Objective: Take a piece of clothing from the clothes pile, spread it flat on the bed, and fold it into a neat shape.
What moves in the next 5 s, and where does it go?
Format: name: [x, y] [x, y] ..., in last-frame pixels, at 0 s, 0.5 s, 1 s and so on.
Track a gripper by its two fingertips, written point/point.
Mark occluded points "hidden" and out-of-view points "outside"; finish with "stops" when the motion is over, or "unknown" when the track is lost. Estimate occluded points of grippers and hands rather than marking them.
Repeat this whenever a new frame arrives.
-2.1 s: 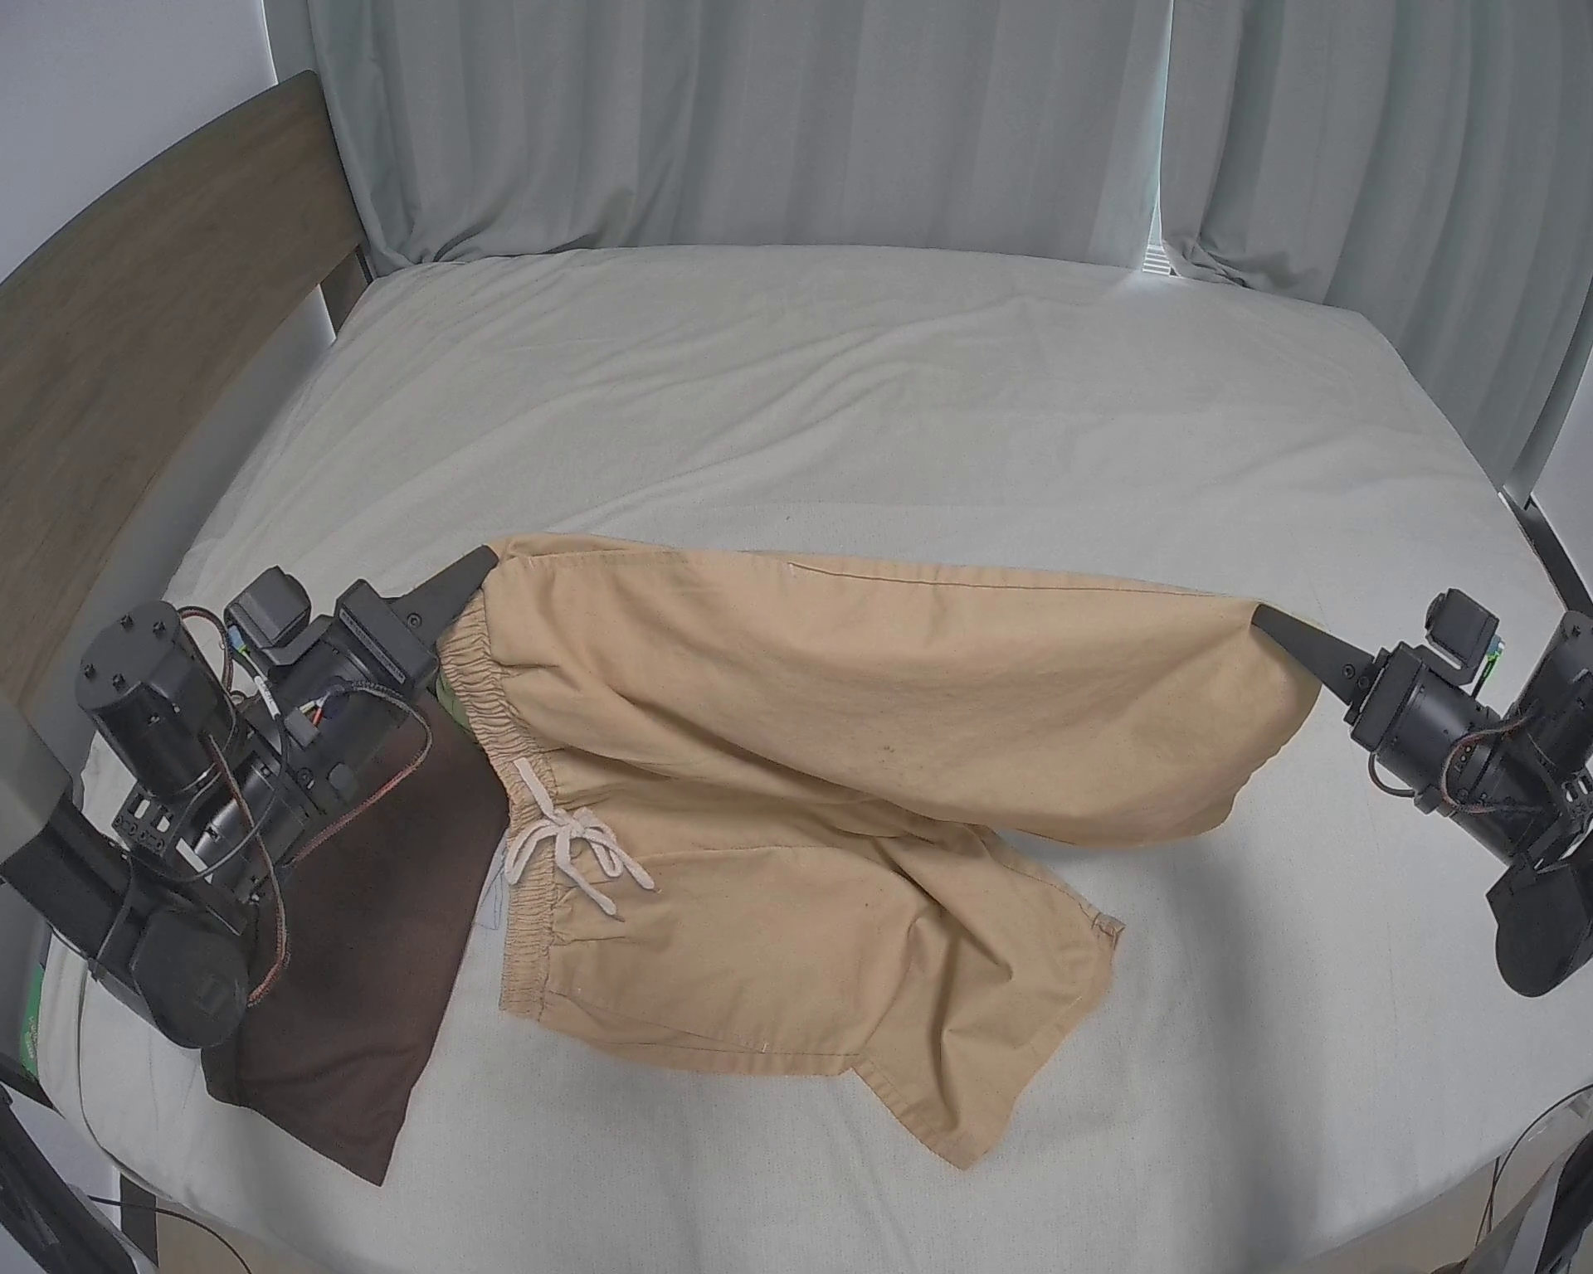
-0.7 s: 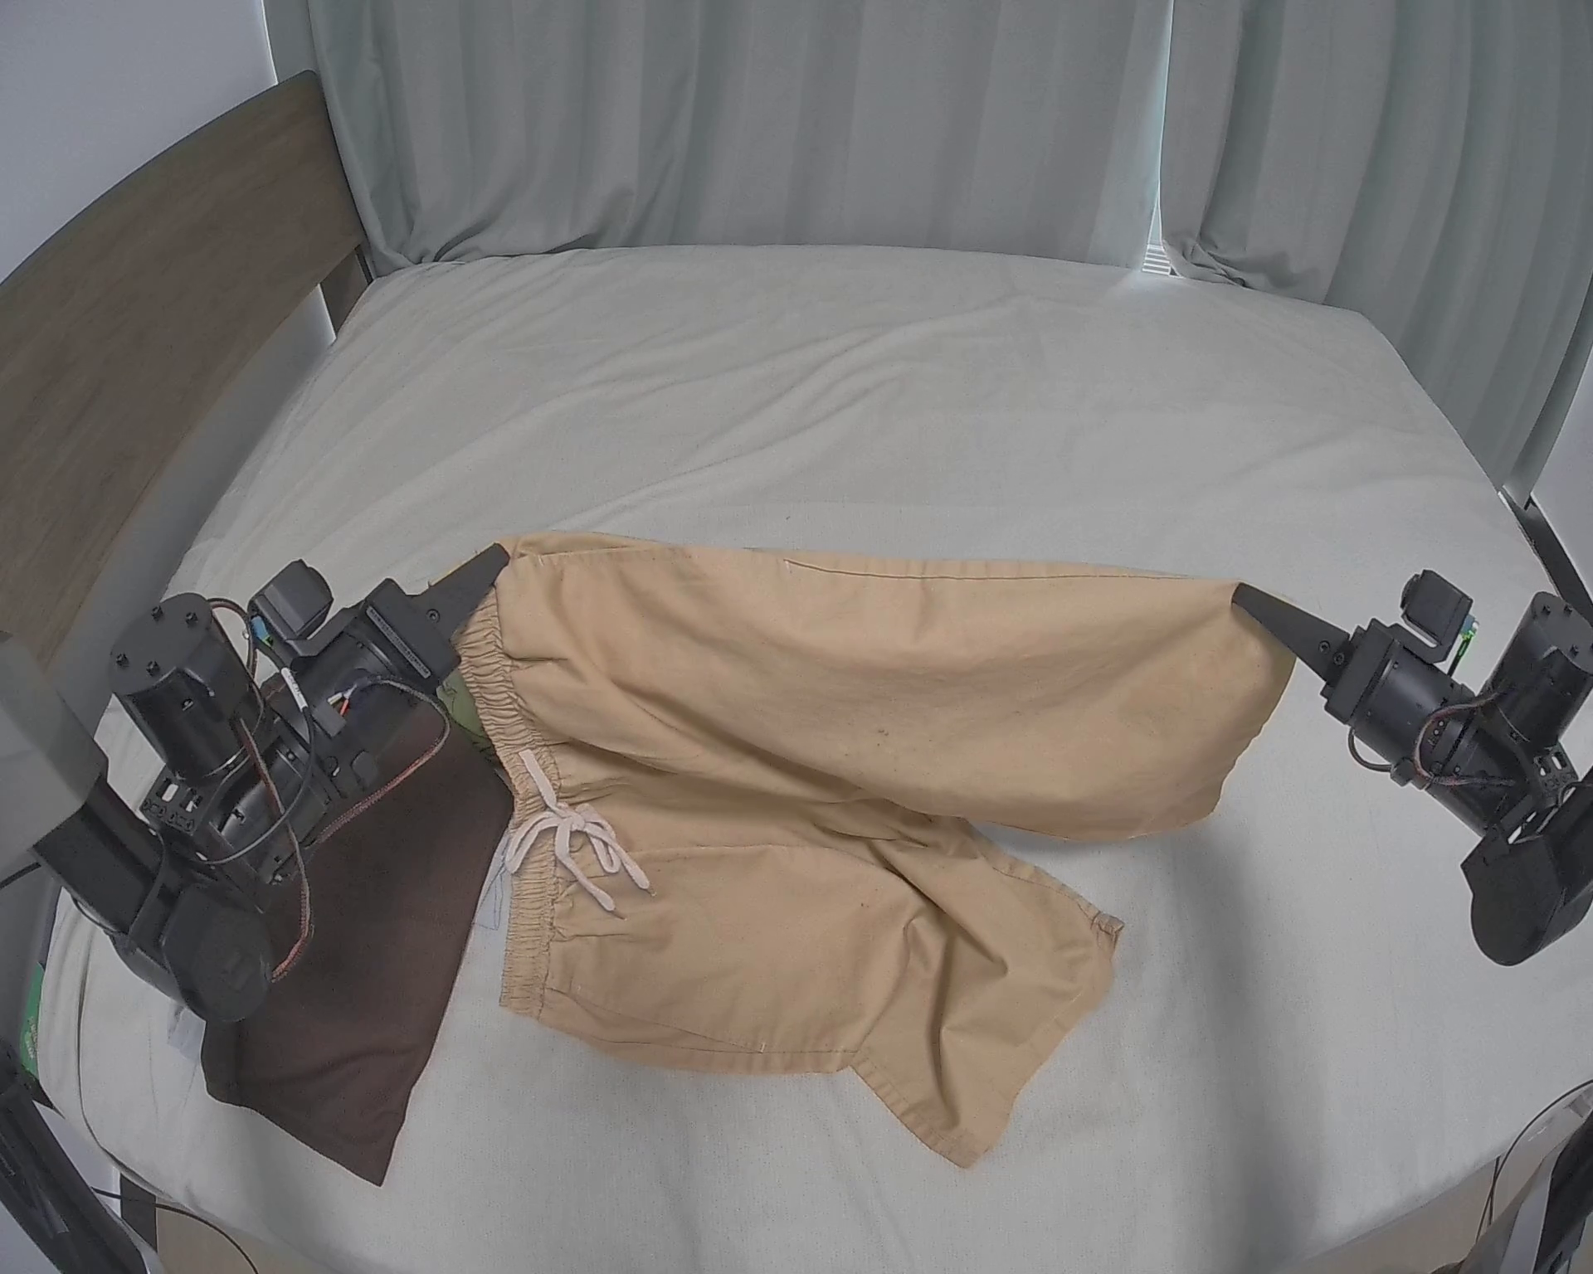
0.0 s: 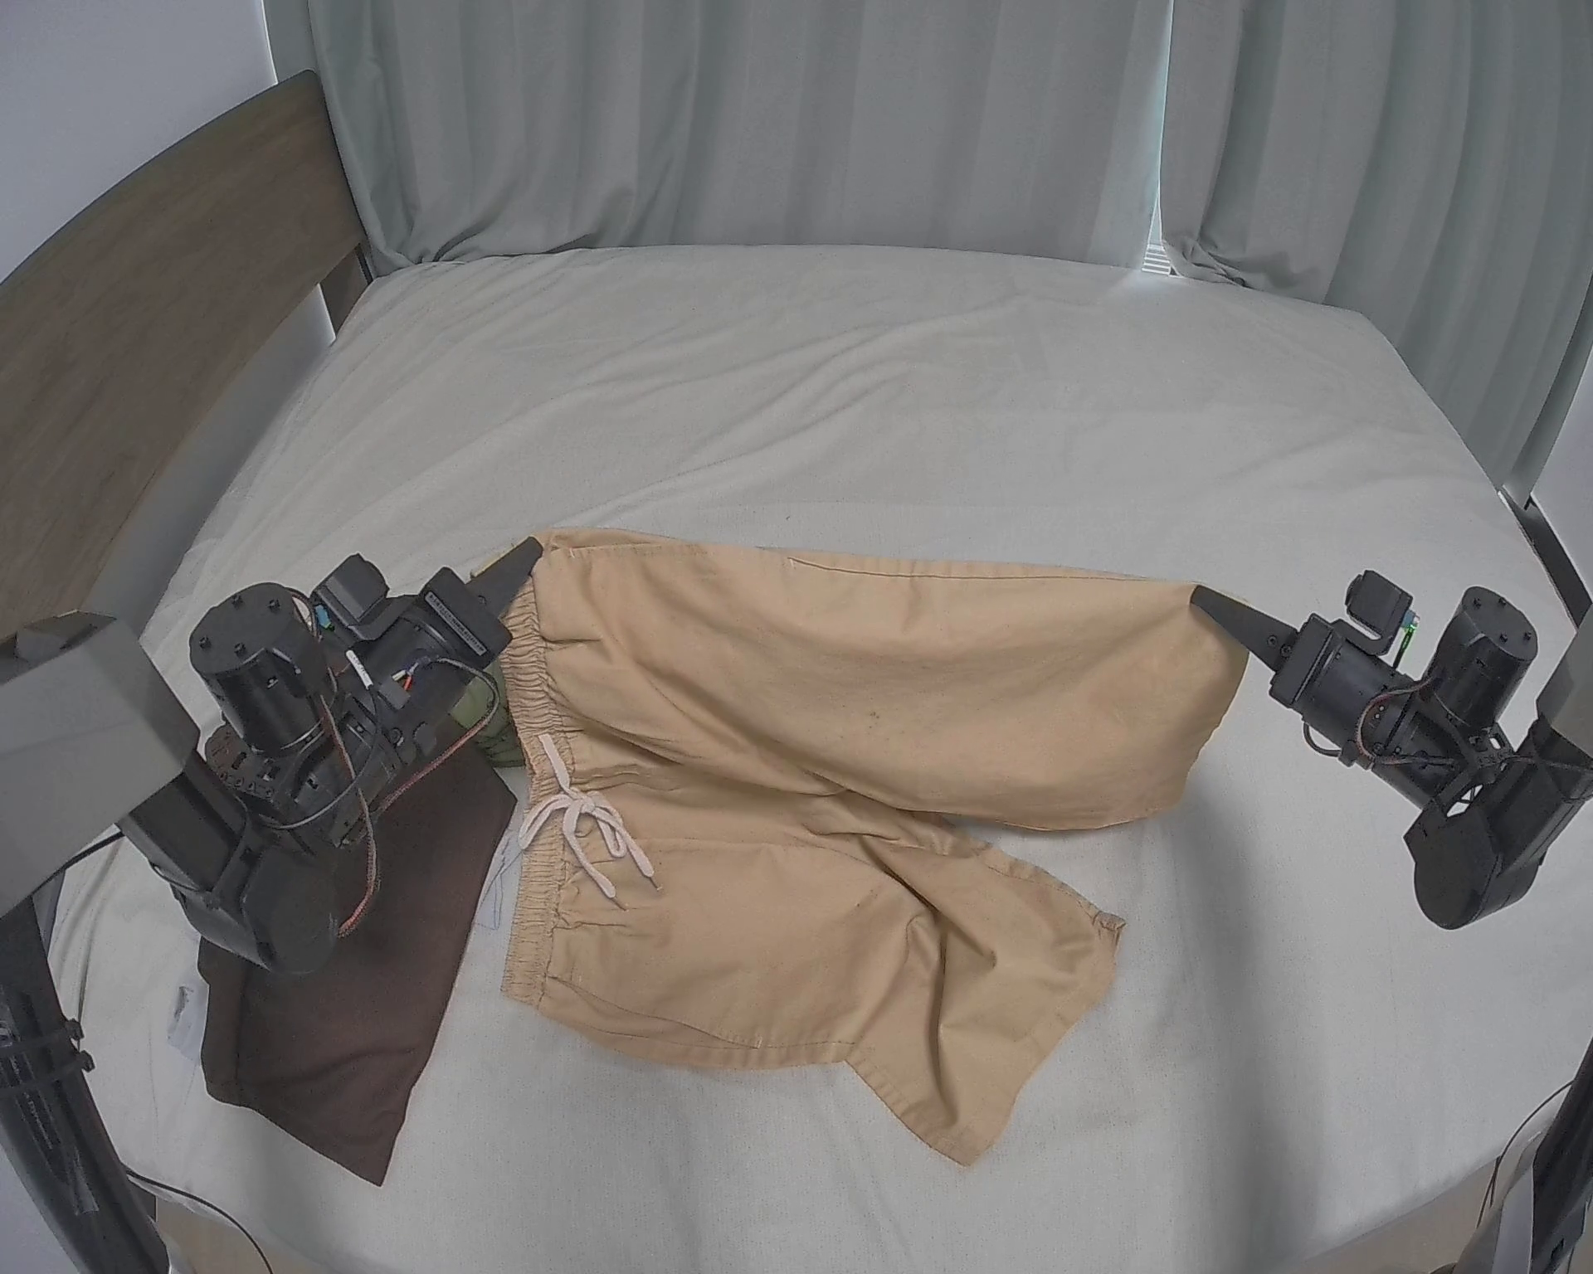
tan drawstring shorts: [836, 791] [831, 786] [826, 786] [821, 786] [821, 790] [811, 821] stops
robot's left gripper: [533, 556]/[536, 553] [550, 548]/[554, 544] [553, 536]/[557, 533] [556, 538]/[559, 535] [562, 547]/[565, 545] [553, 577]/[587, 521] [544, 643]/[584, 581] [493, 706]/[549, 653] [468, 757]/[527, 732] [455, 784]/[530, 793] [461, 835]/[543, 857]
robot's right gripper: [1199, 590]/[1200, 591] [1171, 572]/[1173, 572] [1141, 565]/[1143, 566] [1122, 564]/[1124, 564] [1113, 566]/[1115, 566] [1097, 561]/[1129, 568] [1102, 600]/[1144, 608] [1116, 640]/[1157, 644] [1147, 719]/[1179, 690] [1147, 765]/[1179, 730] [1123, 835]/[1162, 796]

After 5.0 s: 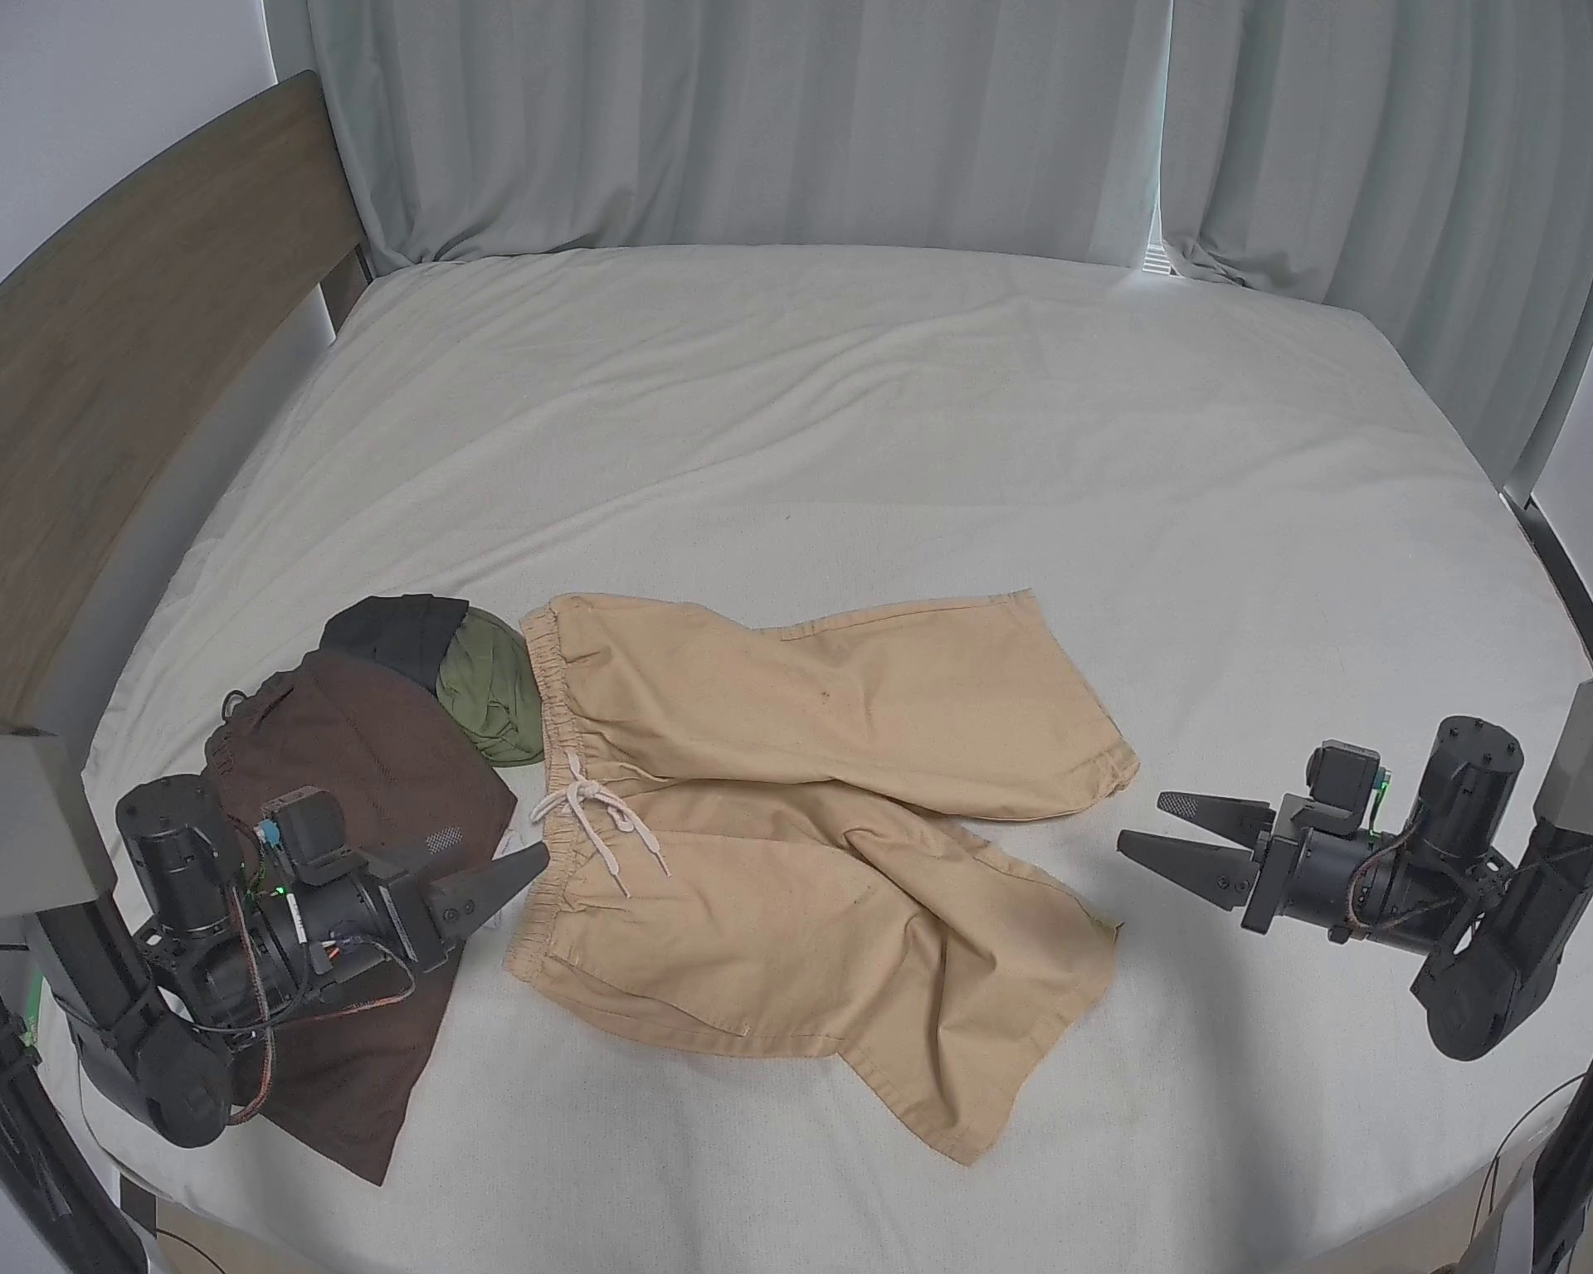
robot's left gripper: [461, 835]/[543, 857] [460, 845]/[541, 865] [462, 850]/[542, 870] [464, 863]/[545, 883] [466, 868]/[547, 887] [469, 876]/[551, 899] stops
robot's right gripper: [1123, 835]/[1162, 796] [1109, 867]/[1153, 837] [1100, 915]/[1145, 892] [1102, 933]/[1154, 920] [1091, 960]/[1145, 951] [1055, 967]/[1106, 977] [1040, 947]/[1090, 953] [1065, 905]/[1113, 914] [1086, 910]/[1101, 913] [1111, 864]/[1114, 865] [1115, 817]/[1117, 818]

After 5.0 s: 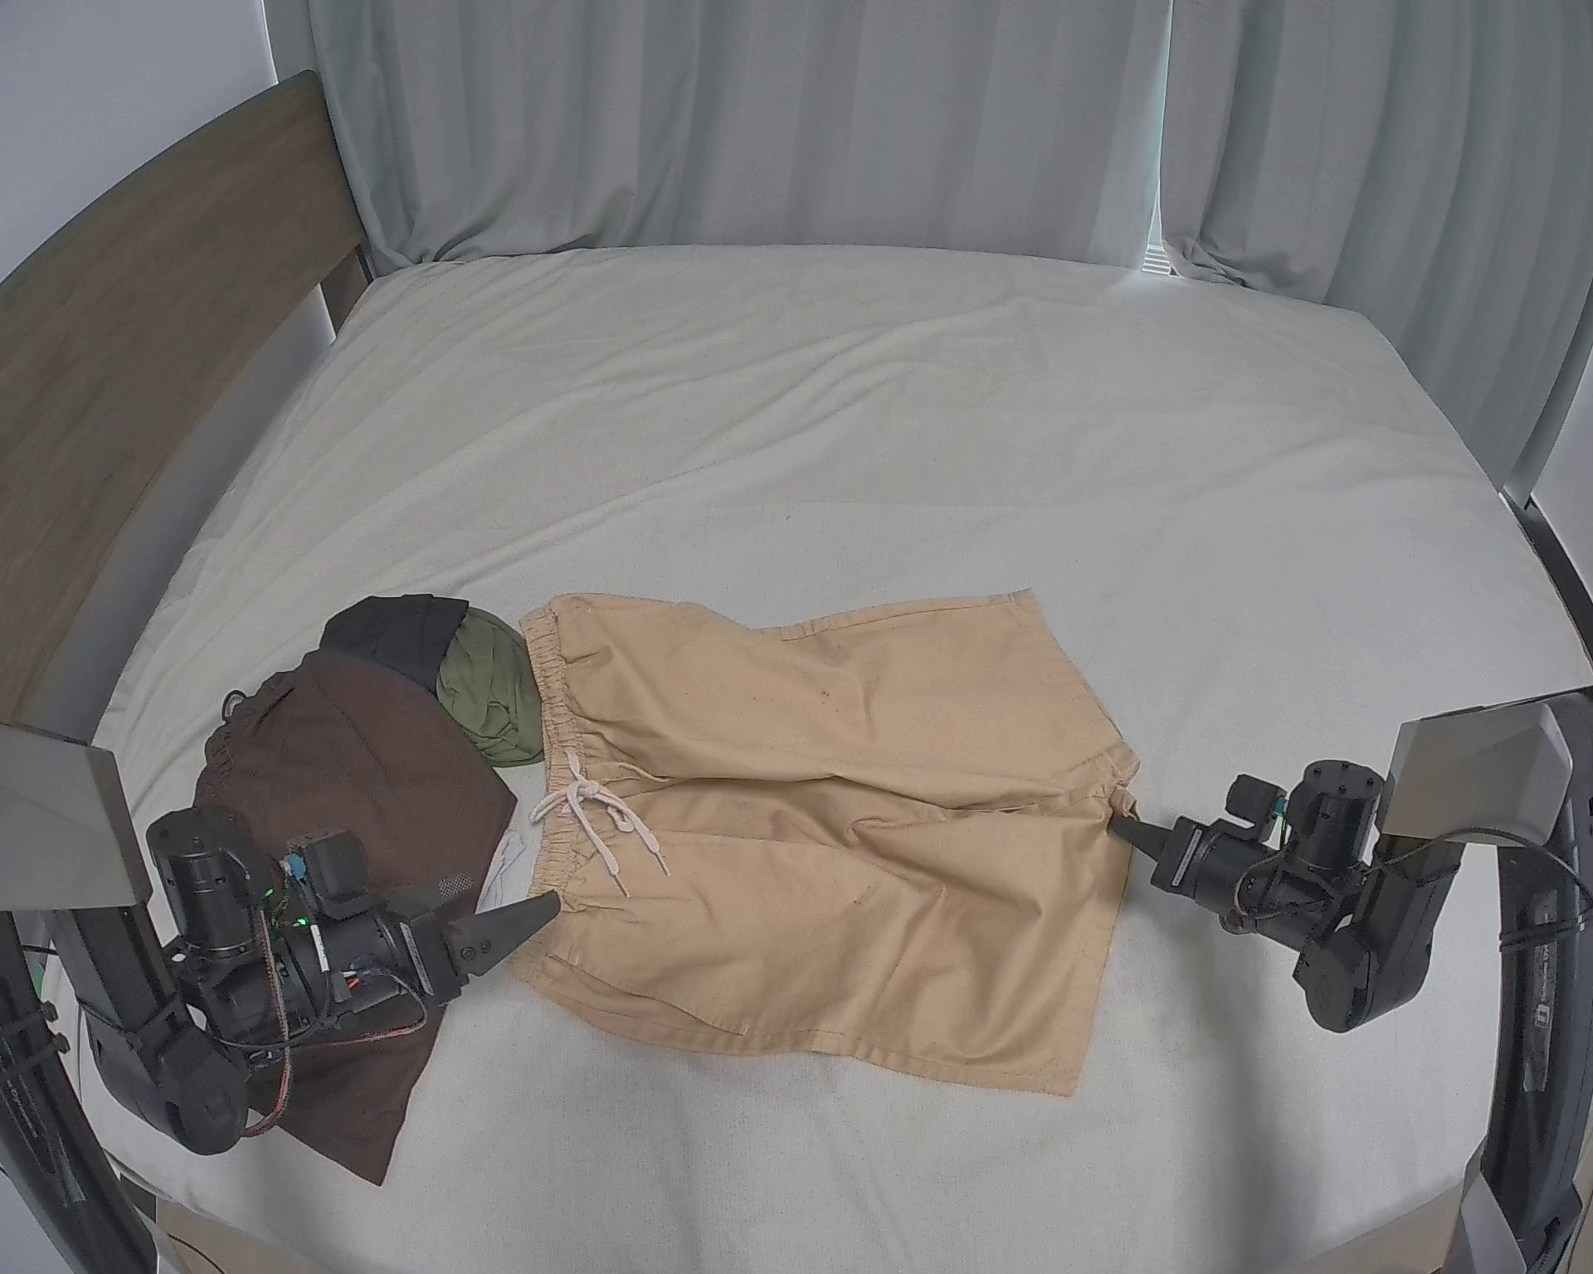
robot's left gripper: [473, 880]/[555, 904] [476, 888]/[558, 911] [477, 888]/[559, 912] [487, 891]/[564, 917] [489, 891]/[565, 918] [497, 911]/[570, 931] [492, 936]/[562, 945] [504, 952]/[568, 943] [516, 961]/[581, 951] [548, 965]/[560, 963] [553, 968]/[558, 967]
robot's right gripper: [1115, 817]/[1117, 818] [1111, 795]/[1114, 796] [1090, 800]/[1148, 813] [1107, 828]/[1158, 821] [1073, 866]/[1126, 836] [1063, 874]/[1117, 840] [1064, 873]/[1118, 840] [1063, 876]/[1117, 842] [1063, 875]/[1117, 842] [1064, 876]/[1118, 842] [1073, 959]/[1130, 912]

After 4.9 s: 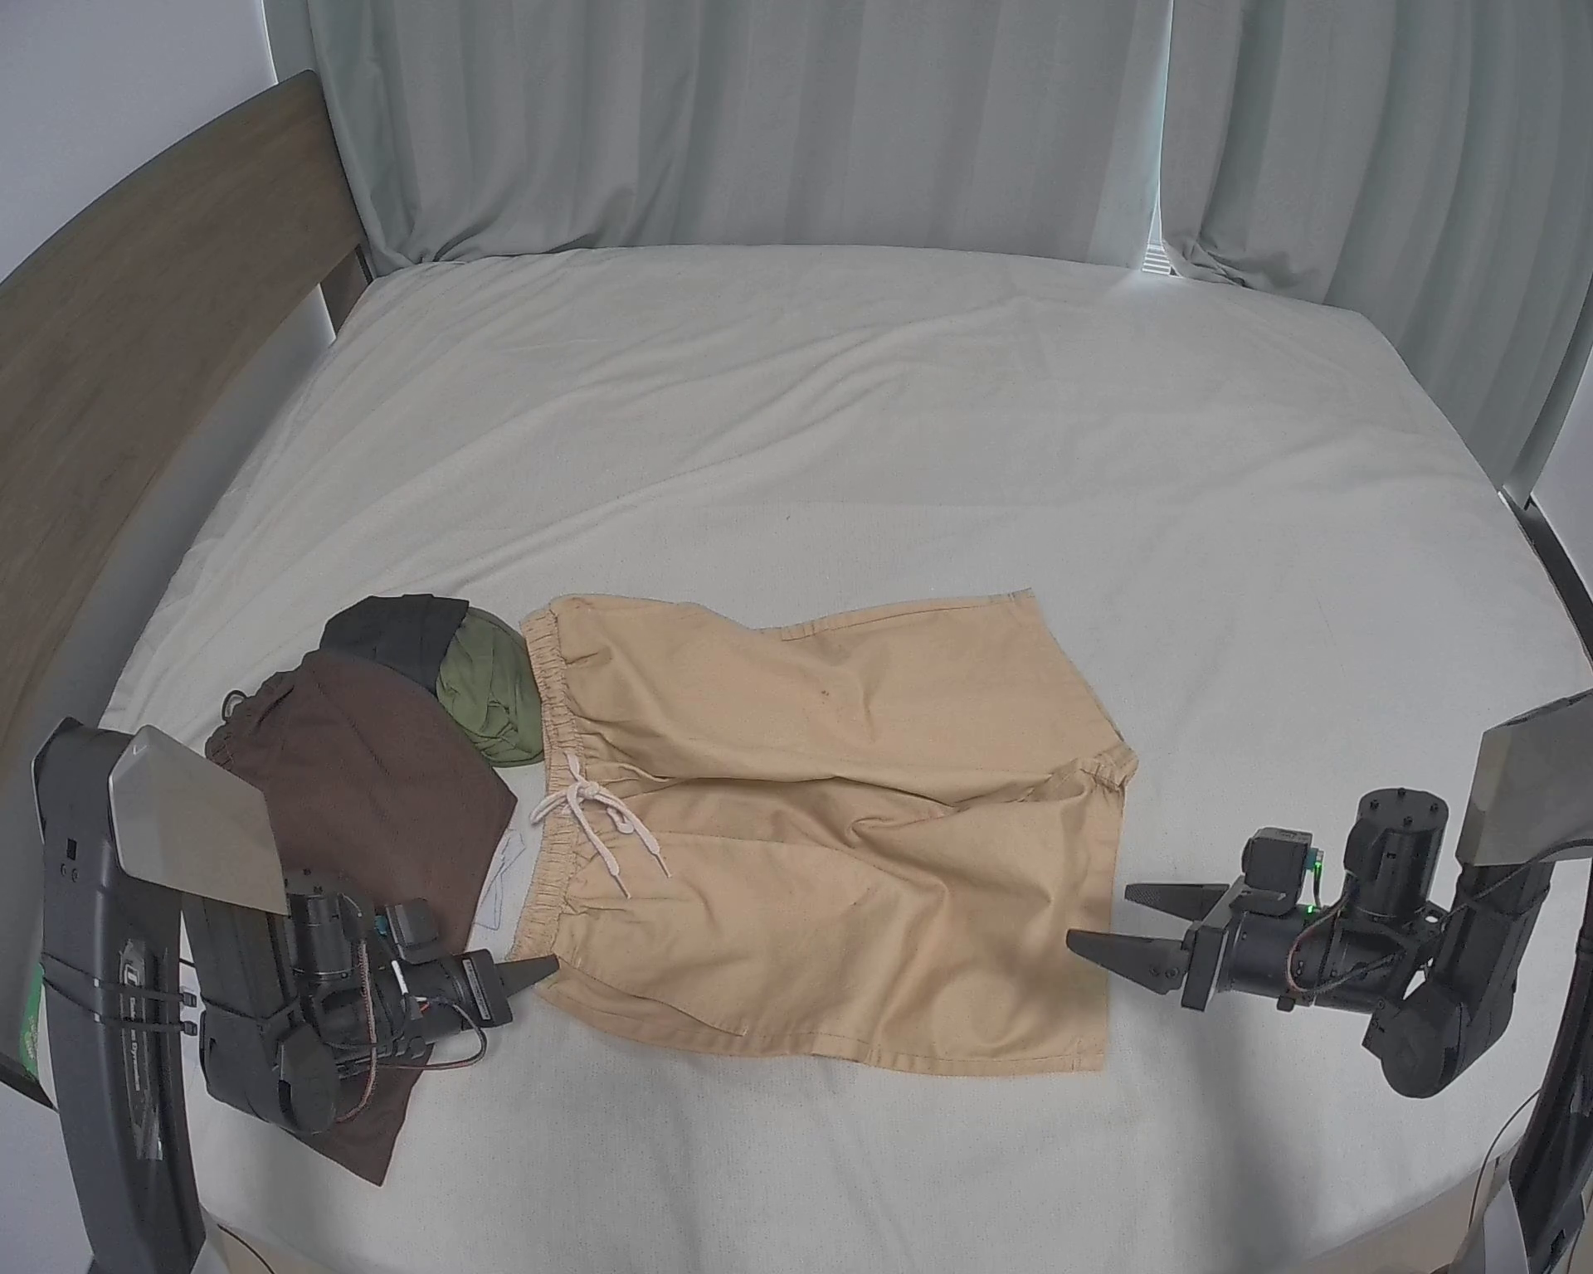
tan drawstring shorts: [824, 829] [824, 829] [824, 829] [824, 829] [825, 831] [830, 845] [836, 858] [839, 871] [841, 883] [837, 896] [835, 905]
robot's left gripper: [552, 967]/[557, 966] [553, 971]/[558, 970] [554, 971]/[559, 970] [551, 970]/[556, 969] [550, 969]/[556, 969] [549, 971]/[555, 970] [548, 1016]/[553, 1016] [532, 1042]/[536, 1044] [532, 1062]/[536, 1063] [522, 1099]/[527, 1102] [512, 1102]/[516, 1106]
robot's right gripper: [1071, 932]/[1129, 887] [1081, 1026]/[1138, 976] [1069, 1053]/[1127, 1008] [1054, 1069]/[1111, 1025] [1036, 1074]/[1091, 1030] [1070, 1052]/[1074, 1049] [1113, 1060]/[1116, 1057] [1122, 1094]/[1126, 1091] [1124, 1099]/[1127, 1096] [1135, 1090]/[1138, 1087] [1139, 1128]/[1143, 1124]

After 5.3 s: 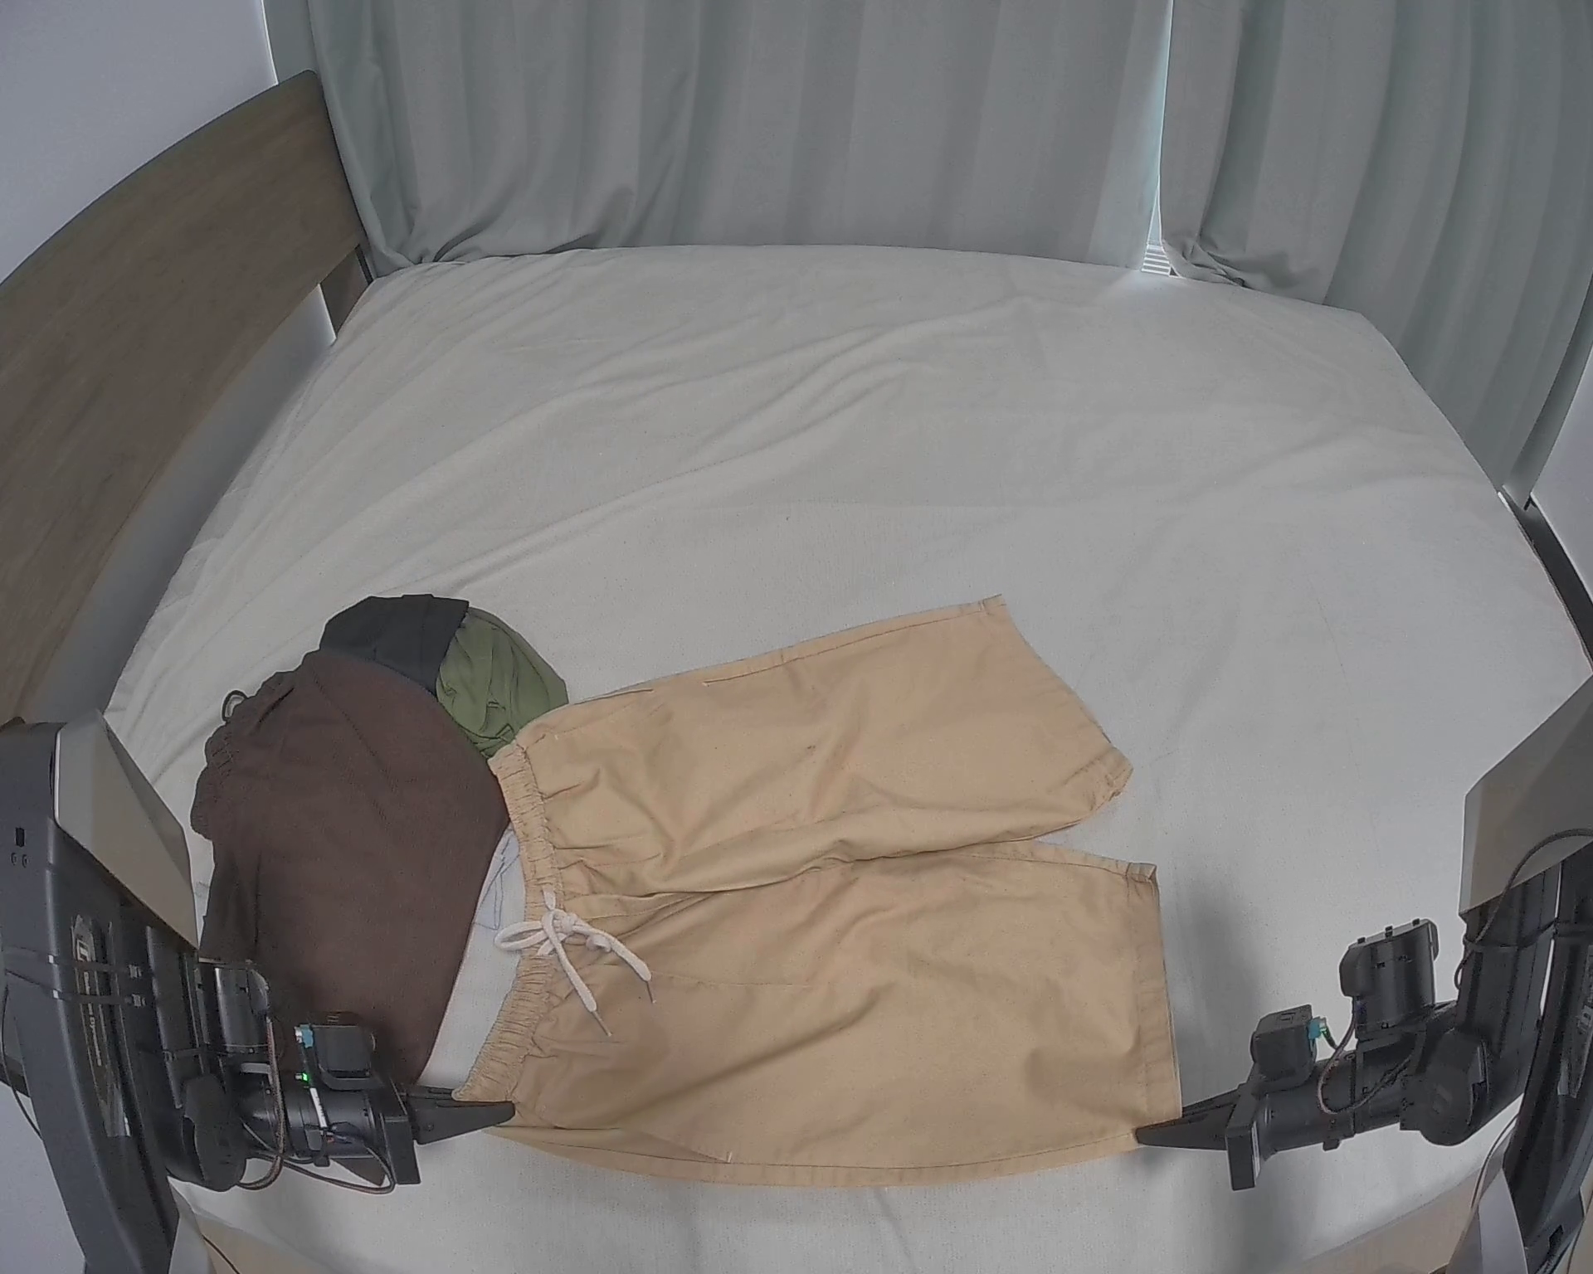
tan drawstring shorts: [834, 911] [831, 908] [829, 898] [826, 891] [822, 871] [819, 850] [819, 828] [817, 812] [814, 801] [816, 792] [829, 787]
robot's left gripper: [507, 1108]/[510, 1113] [510, 1085]/[512, 1090] [507, 1041]/[509, 1046] [503, 1018]/[507, 1024] [494, 972]/[498, 976] [489, 920]/[493, 924] [489, 873]/[494, 876] [501, 839]/[507, 842] [494, 826]/[499, 828] stops
robot's right gripper: [1140, 1132]/[1143, 1127] [1138, 1105]/[1140, 1101] [1138, 1057]/[1141, 1052] [1141, 1033]/[1143, 1028] [1150, 997]/[1152, 992] [1156, 955]/[1158, 950] [1165, 917]/[1167, 912] [1177, 883]/[1179, 878] [1185, 838]/[1187, 833] [1194, 809]/[1196, 804] [1200, 767]/[1203, 763]

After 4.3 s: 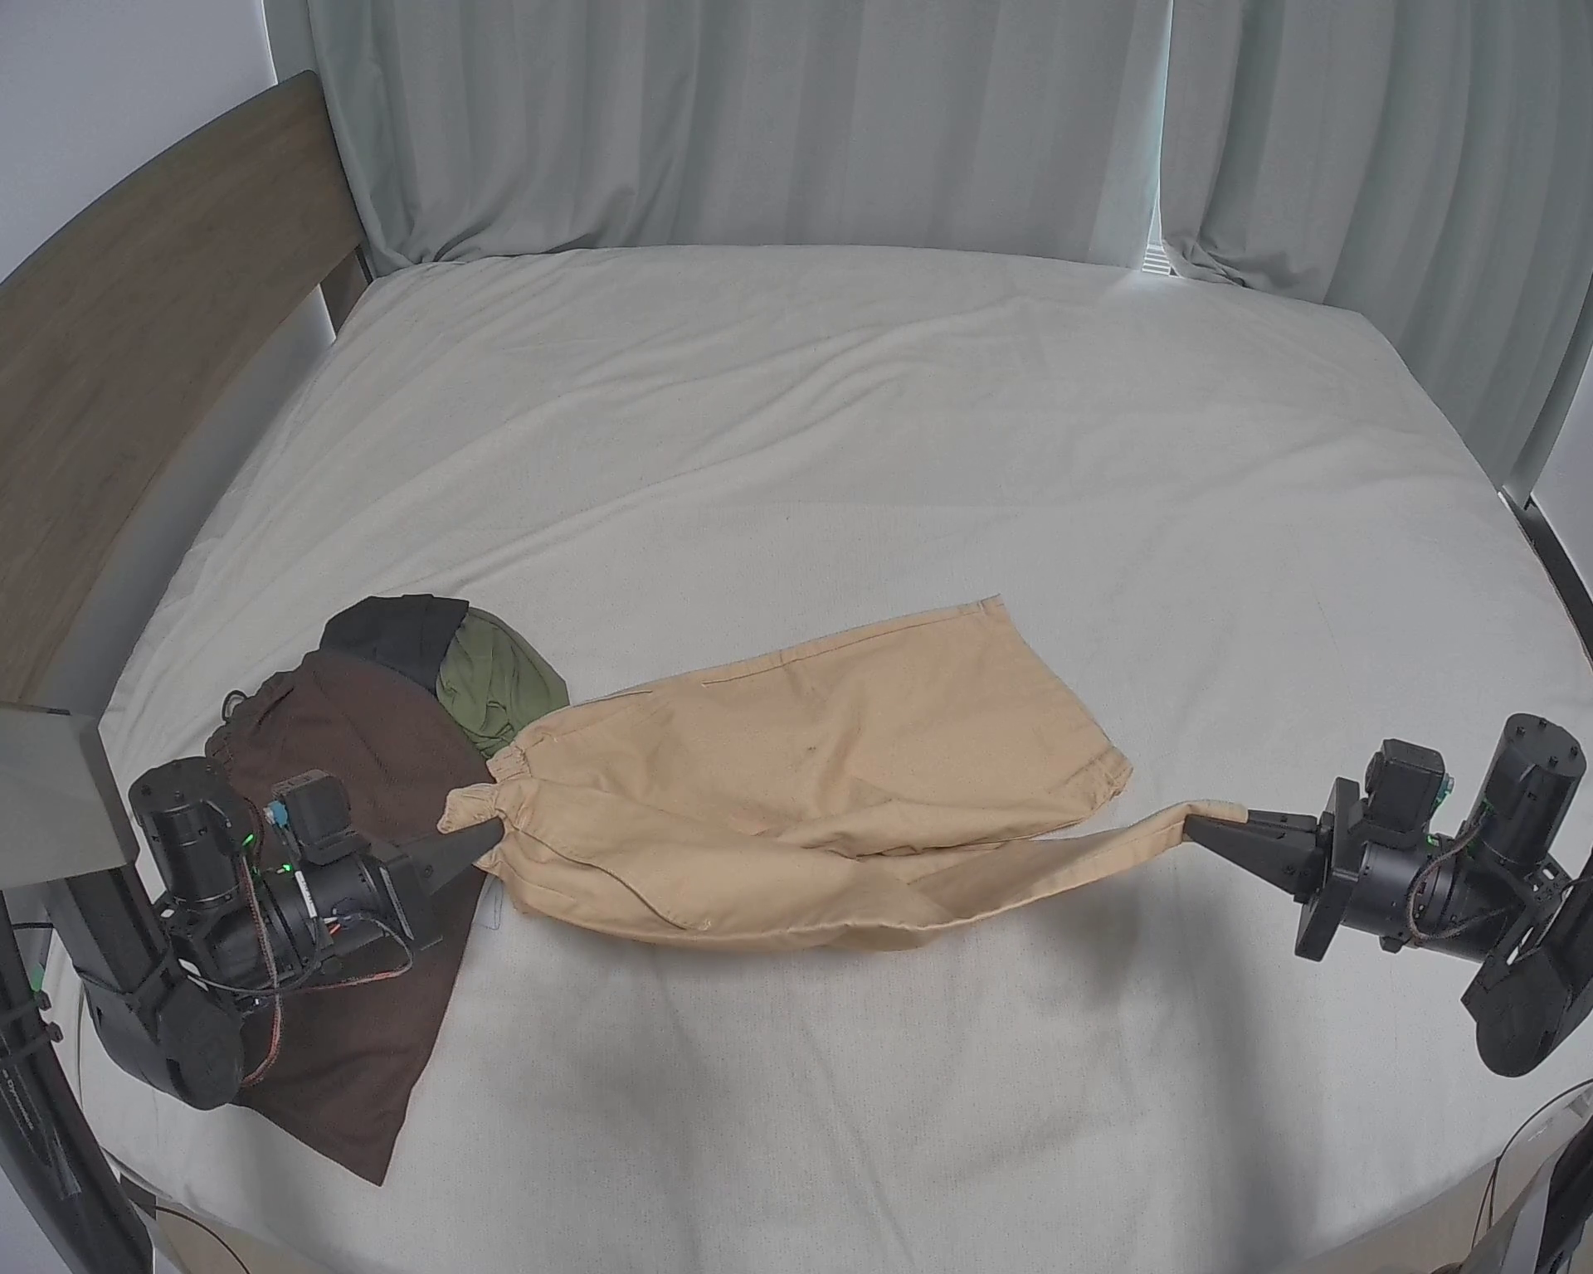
tan drawstring shorts: [811, 794] [824, 789] [836, 784] [845, 779] [845, 773] [843, 767] [838, 764] [830, 764] [827, 764] [825, 764] [814, 758]
robot's left gripper: [493, 827]/[499, 829] [492, 828]/[498, 831] [491, 828]/[497, 830] [490, 827]/[496, 828] [490, 823]/[495, 824] [488, 806]/[494, 806] [503, 805]/[508, 805] [506, 789]/[512, 789] [508, 786]/[514, 785] [509, 784]/[514, 783] [455, 755]/[526, 734]
robot's right gripper: [1190, 820]/[1192, 815] [1198, 790]/[1200, 786] [1189, 712]/[1191, 708] [1160, 654]/[1163, 652] [1146, 605]/[1149, 604] [1124, 575]/[1127, 574] [1105, 562]/[1107, 562] [1074, 571]/[1077, 570] [1065, 575]/[1068, 574] [1058, 579]/[1061, 578] [1025, 580]/[1072, 569]

